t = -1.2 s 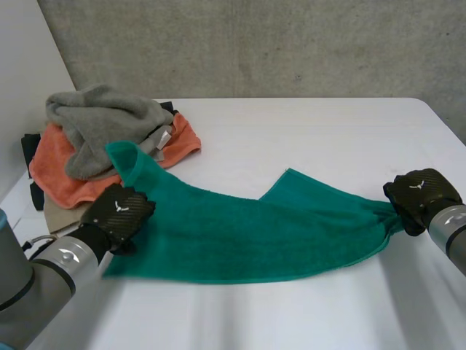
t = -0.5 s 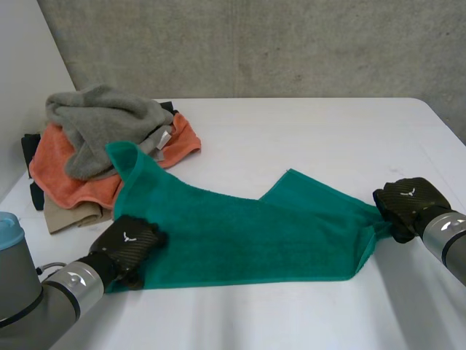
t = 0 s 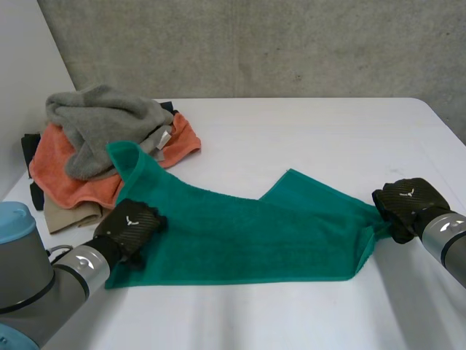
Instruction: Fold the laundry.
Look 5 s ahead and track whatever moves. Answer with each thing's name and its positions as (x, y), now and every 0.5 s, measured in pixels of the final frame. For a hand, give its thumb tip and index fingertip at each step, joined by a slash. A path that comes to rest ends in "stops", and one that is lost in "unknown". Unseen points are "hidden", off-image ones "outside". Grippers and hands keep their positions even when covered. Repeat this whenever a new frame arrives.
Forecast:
green towel: (240, 230) (240, 230) (242, 227) (251, 205) (265, 115) (280, 26) (292, 105) (305, 184) (312, 212) (313, 210) (312, 208)
left black-gloved robot hand: (140, 264)/(162, 227) (137, 286)/(158, 246) (137, 273)/(156, 238) (134, 252)/(151, 227) outside outside outside (177, 203)/(189, 180) (184, 194)/(201, 157) (194, 179)/(211, 134) (185, 179)/(204, 131)
right black-gloved robot hand: (398, 238)/(382, 214) (398, 238)/(382, 214) (398, 238)/(383, 214) (399, 238)/(383, 214) outside outside outside (449, 203)/(435, 183) (442, 191)/(428, 153) (418, 183)/(406, 134) (427, 196)/(415, 145)

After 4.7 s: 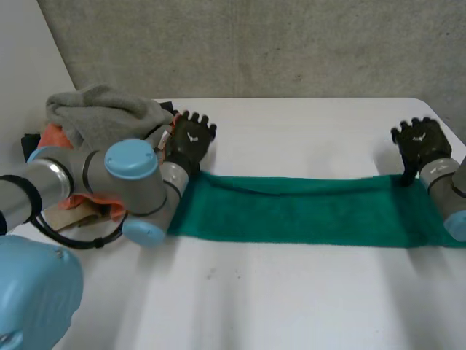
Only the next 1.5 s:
left black-gloved robot hand: (197, 174)/(213, 129) (177, 183)/(198, 132) (181, 195)/(202, 138) (181, 202)/(202, 141)
right black-gloved robot hand: (406, 183)/(395, 134) (441, 205)/(429, 152) (463, 220)/(465, 184) (462, 231)/(451, 188)

